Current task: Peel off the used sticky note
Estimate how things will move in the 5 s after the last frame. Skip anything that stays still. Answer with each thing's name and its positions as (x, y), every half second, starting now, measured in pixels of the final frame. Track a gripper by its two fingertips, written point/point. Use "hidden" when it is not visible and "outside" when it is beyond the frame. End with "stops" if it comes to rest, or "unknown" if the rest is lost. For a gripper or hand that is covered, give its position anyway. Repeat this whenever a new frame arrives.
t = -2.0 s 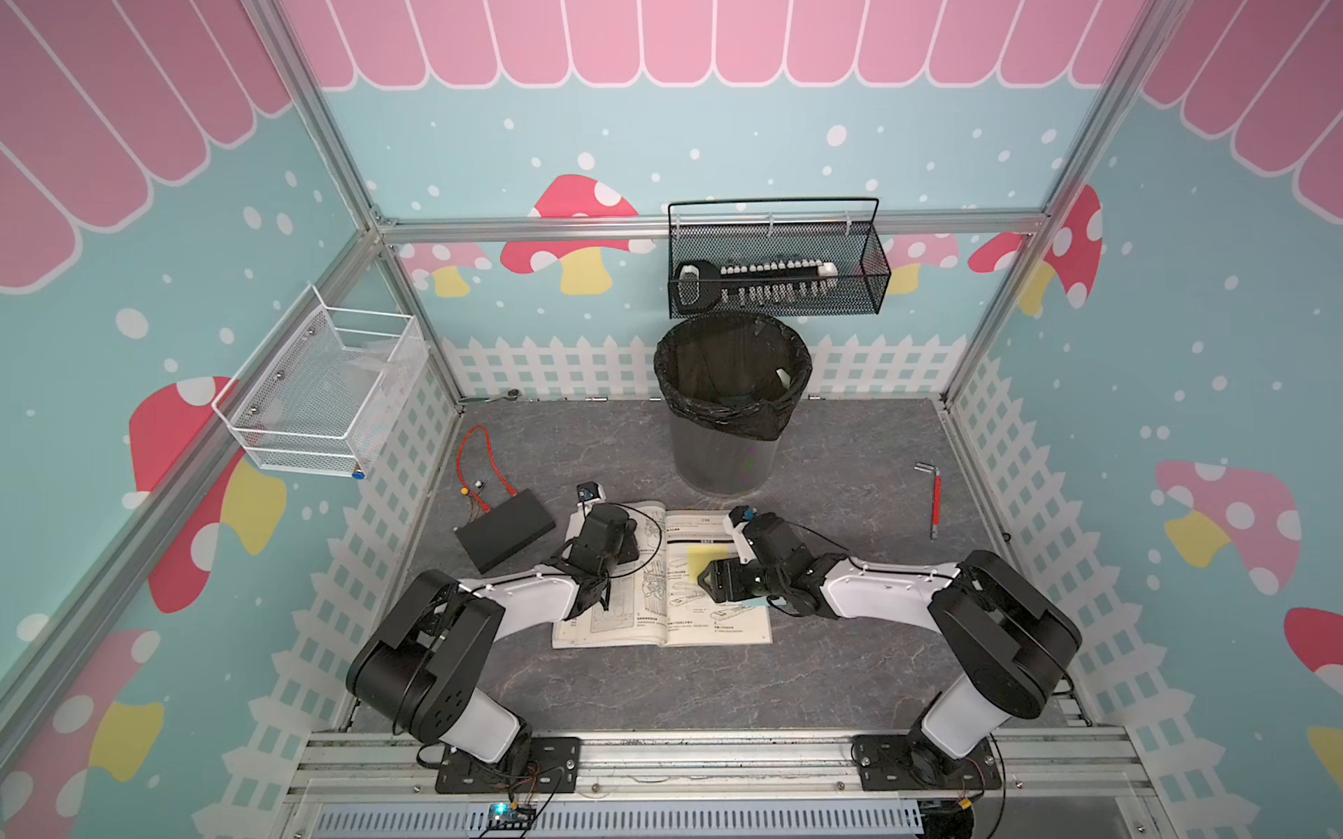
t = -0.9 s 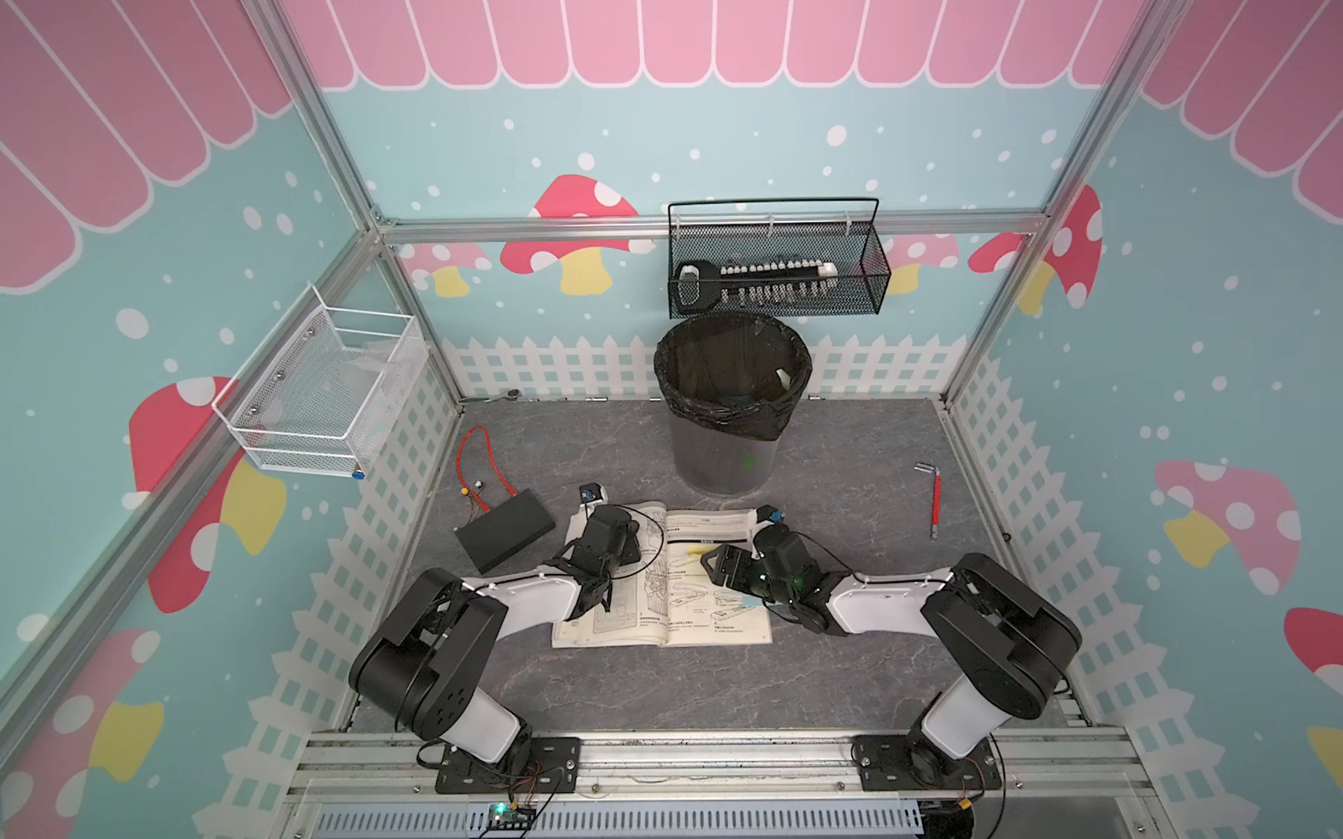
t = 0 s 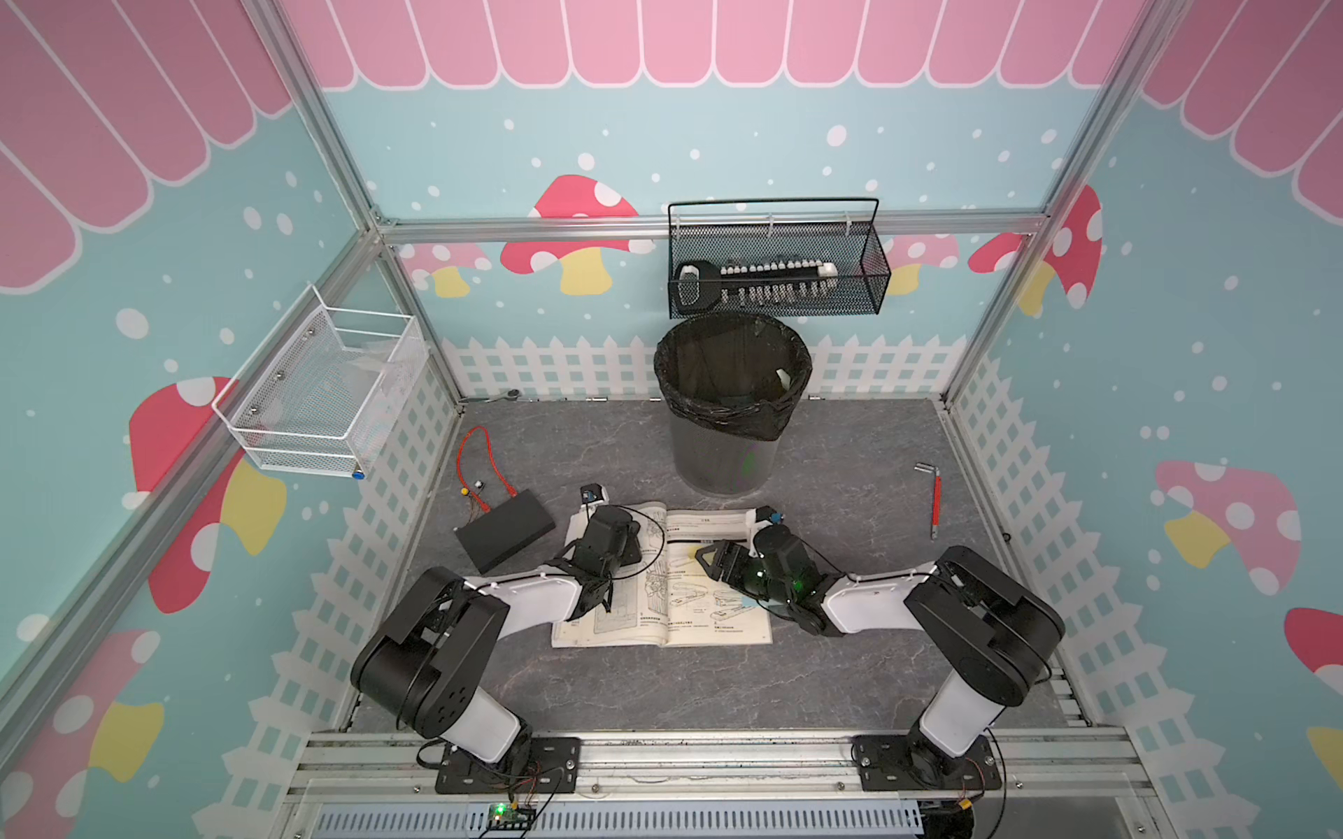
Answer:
yellow sticky note: (711, 560) (711, 554) (721, 510) (726, 436) hidden hidden hidden hidden hidden hidden hidden
robot's left gripper: (621, 531)/(621, 531) (632, 534)/(632, 534) (630, 536)/(630, 536) (630, 535)/(630, 535) (629, 534)/(629, 534) (628, 534)/(628, 534) (616, 526)/(616, 526) (614, 526)/(614, 526) (610, 498)/(610, 498) (649, 576)/(649, 576) (674, 610)/(674, 610)
robot's right gripper: (698, 553)/(723, 567) (707, 564)/(709, 565) (717, 532)/(718, 533) (733, 421)/(735, 420) (723, 363)/(733, 362) (715, 361)/(739, 357) (709, 495)/(711, 494) (656, 546)/(657, 545) (630, 552)/(631, 552) stops

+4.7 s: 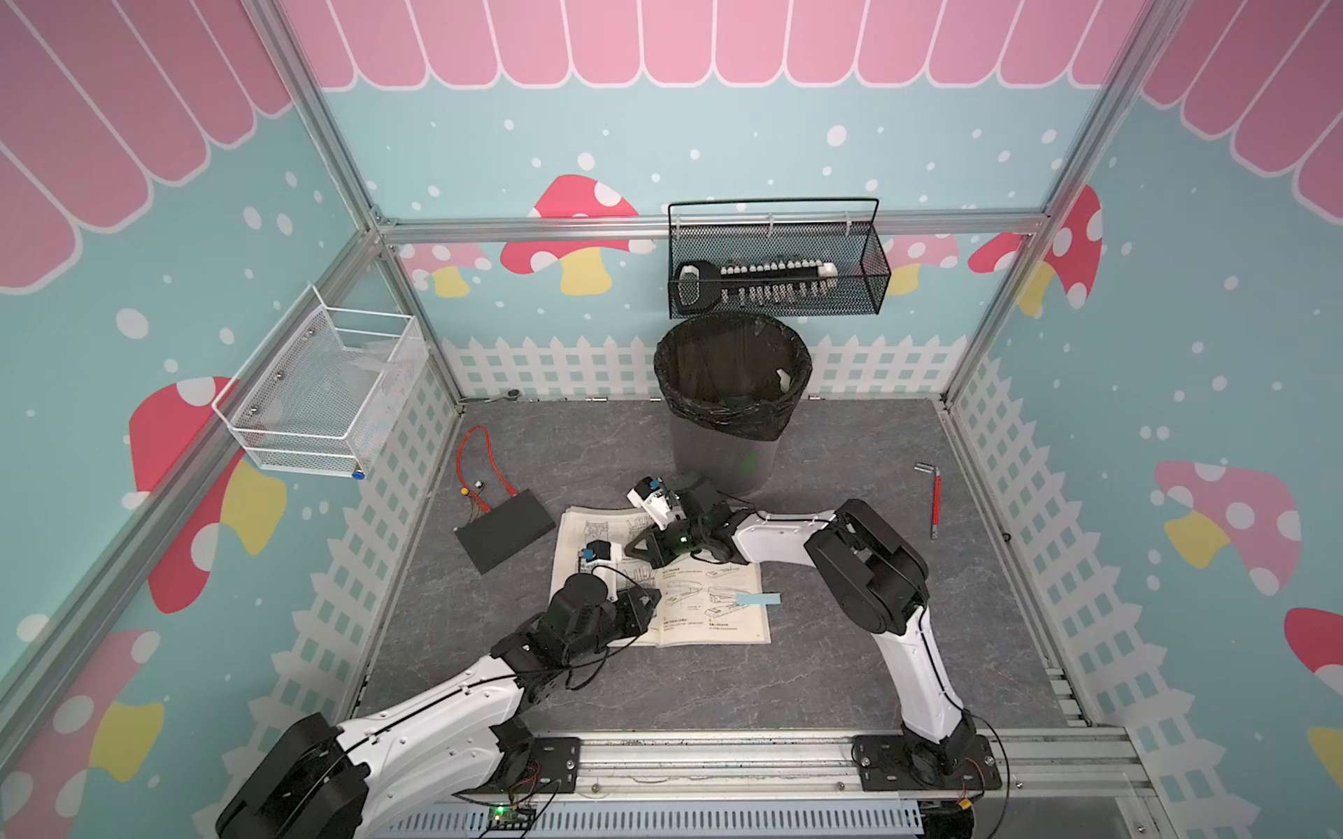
blue sticky tab: (760, 600) (762, 597) (764, 595) (763, 598) (760, 598) (760, 596) (755, 596) hidden (758, 608) (769, 473) (764, 336)
robot's left gripper: (659, 594)/(659, 594) (672, 616)/(672, 616) (680, 613)/(680, 613) stops
robot's right gripper: (627, 551)/(628, 550) (626, 551)/(627, 550) (639, 541)/(647, 537) (744, 589)/(774, 583) (774, 596)/(802, 598) (775, 586)/(780, 586) (769, 578)/(770, 578) (730, 600)/(731, 600) (752, 627)/(754, 627) (776, 463)/(778, 463) (767, 323)/(775, 322)

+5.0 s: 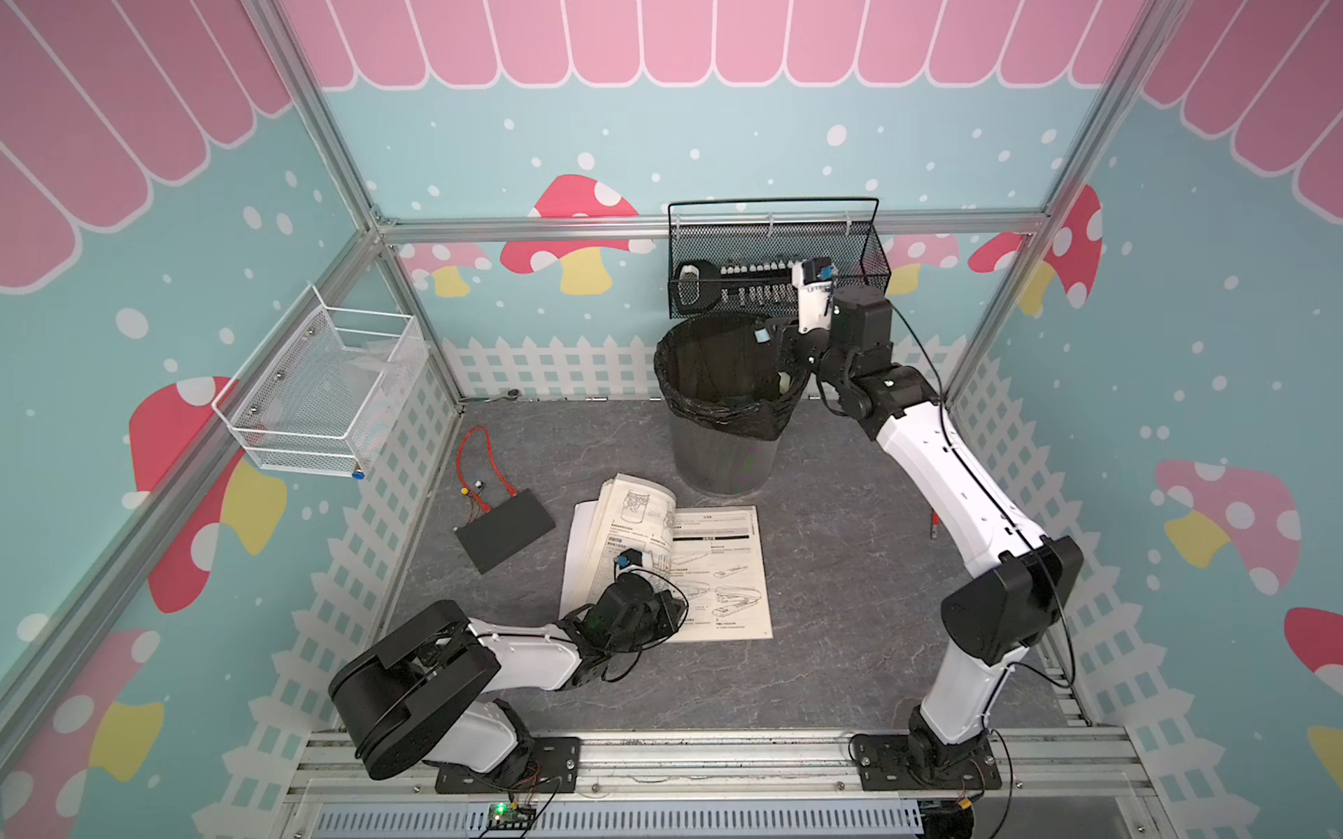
blue sticky tab: (764, 336) (739, 355) (718, 371) hidden hidden hidden hidden hidden hidden hidden hidden
robot's left gripper: (683, 606)/(683, 606) (681, 606)/(681, 606) (680, 606)/(680, 606) (679, 606)/(679, 606) (679, 606)/(679, 606) (679, 606)/(679, 606) (679, 606)/(679, 606) (674, 605)/(674, 605) (658, 578)/(658, 578) (552, 545)/(552, 545) (568, 558)/(568, 558)
robot's right gripper: (767, 323)/(775, 322) (747, 341)/(749, 341) (714, 350)/(758, 341) (673, 376)/(714, 364) (655, 392)/(695, 375) (675, 379)/(721, 361) (703, 387)/(744, 366) (717, 567)/(719, 566) (696, 574)/(697, 574) stops

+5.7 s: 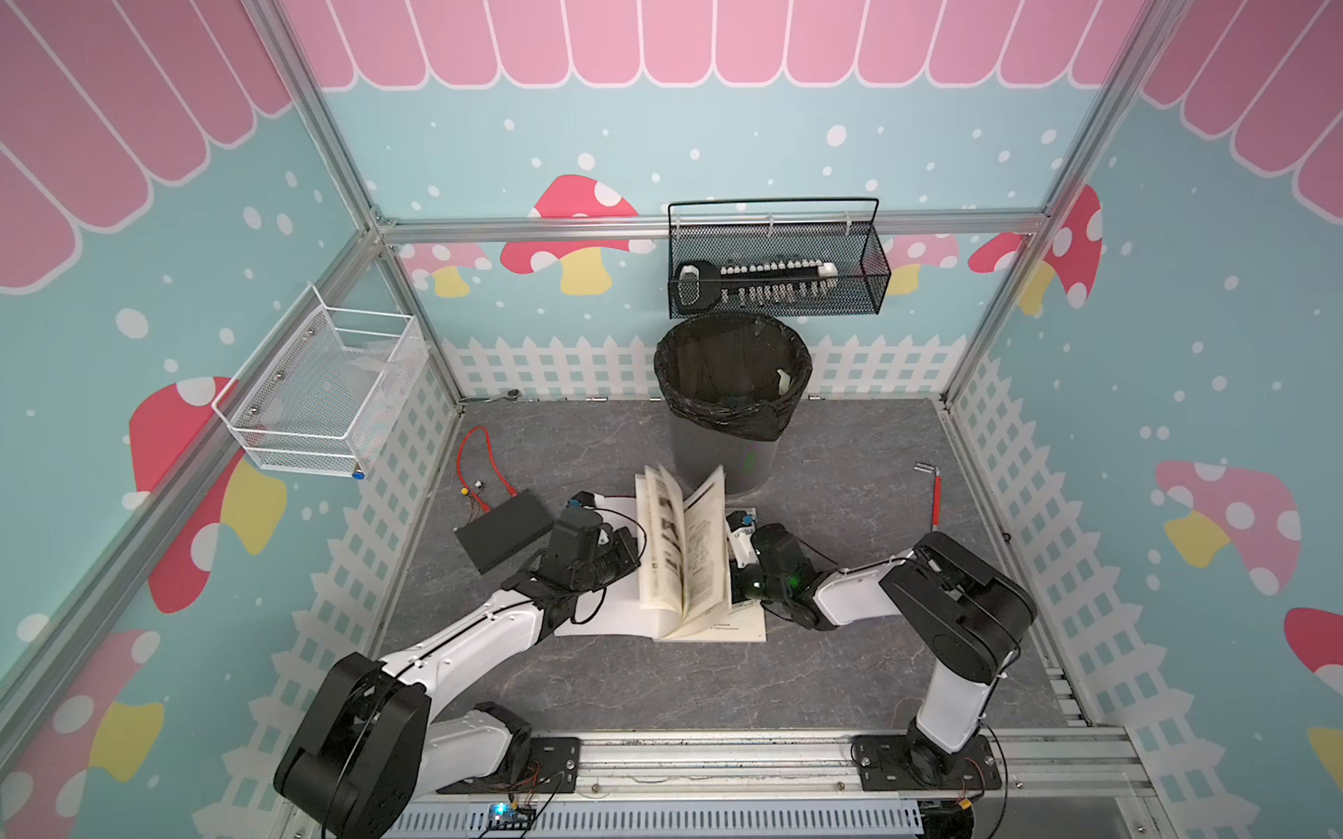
paperback sketching book: (663, 566) (663, 568) (663, 568) (663, 568) (670, 568) (681, 568) (696, 569) (705, 571) stops
robot's left gripper: (643, 544)/(643, 544) (687, 564)/(687, 564) (583, 517)/(583, 517) (557, 553)/(557, 553) (560, 572)/(560, 572) (595, 577)/(595, 577) (677, 564)/(677, 564) (709, 580)/(709, 580) (705, 578)/(705, 578) (686, 571)/(686, 571) (580, 482)/(597, 477)
robot's right gripper: (704, 576)/(705, 576) (757, 567)/(759, 567) (715, 553)/(716, 553) (682, 566)/(683, 566) (691, 577)/(692, 577) (691, 577)/(693, 576) (731, 574)/(732, 573) (788, 546)/(790, 546) (736, 562)/(738, 562) (739, 572)/(741, 572) (784, 511)/(797, 510)

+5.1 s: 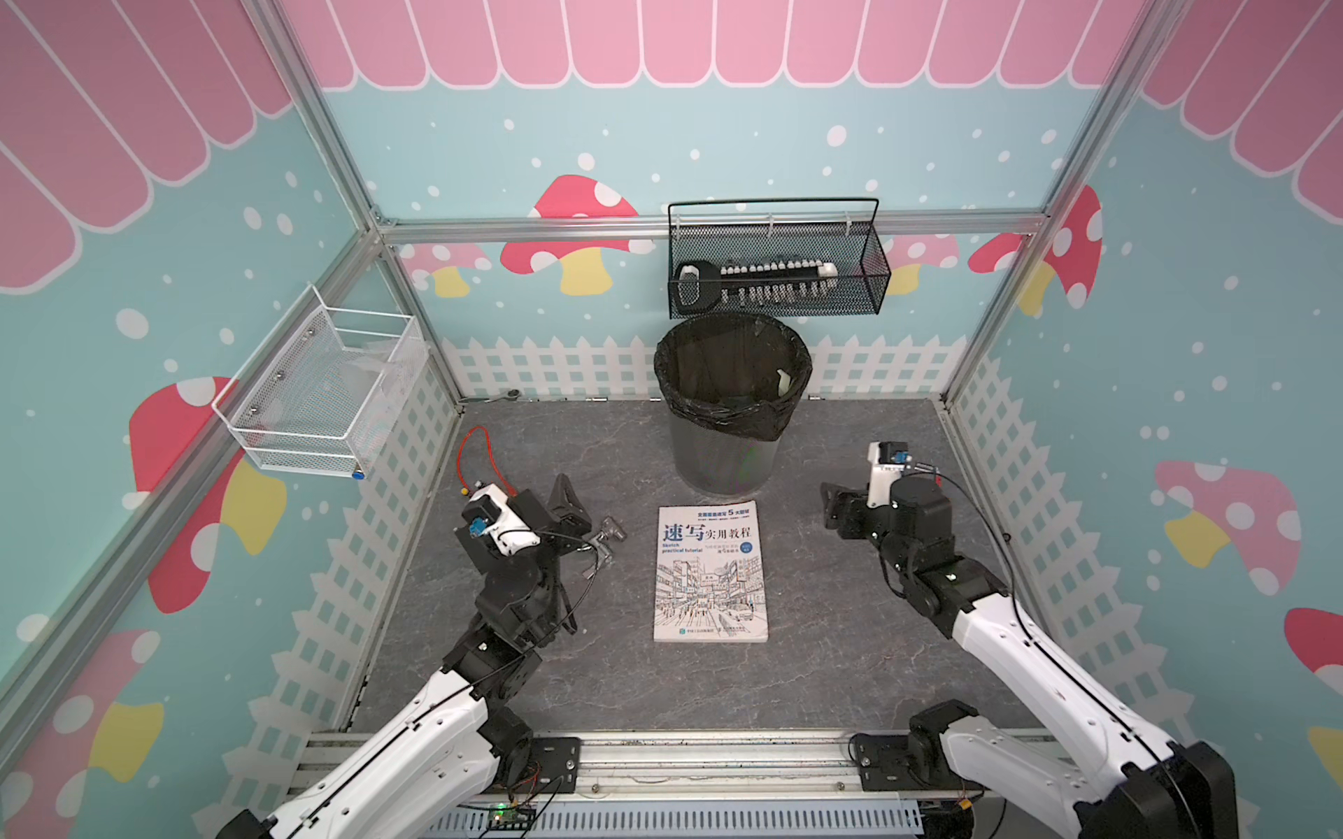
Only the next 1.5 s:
robot's left gripper: (518, 499)/(565, 478) (492, 527)/(547, 511) (511, 499)/(564, 493) (521, 495)/(572, 492)
robot's right gripper: (822, 486)/(867, 488) (882, 541)/(941, 548) (870, 500)/(926, 500) (866, 501)/(921, 499)

